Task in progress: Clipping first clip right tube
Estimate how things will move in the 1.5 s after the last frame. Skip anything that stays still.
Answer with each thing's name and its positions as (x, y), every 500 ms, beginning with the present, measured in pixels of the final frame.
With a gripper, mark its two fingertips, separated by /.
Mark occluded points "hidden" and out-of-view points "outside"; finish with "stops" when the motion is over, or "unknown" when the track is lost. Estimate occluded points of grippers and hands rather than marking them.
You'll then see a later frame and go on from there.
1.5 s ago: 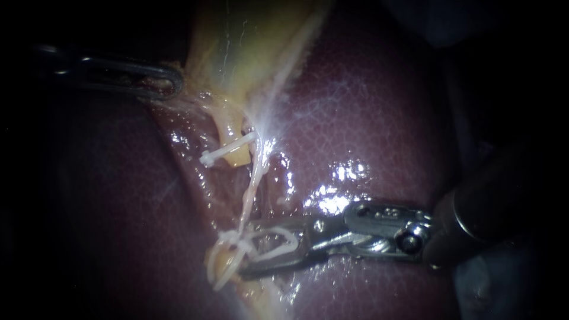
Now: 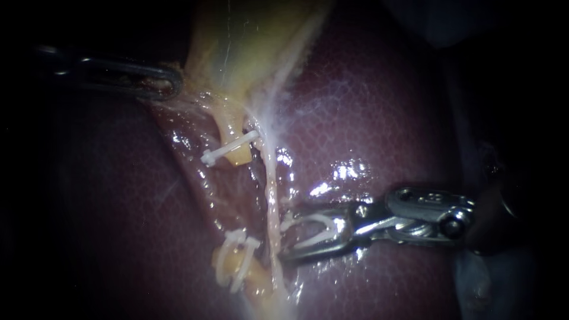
white plastic clip: (310, 231) (296, 233) (281, 241) (280, 254)
right gripper: (280, 257)/(284, 217) (267, 257)/(275, 219) (251, 267)/(256, 226) (248, 287)/(256, 236)

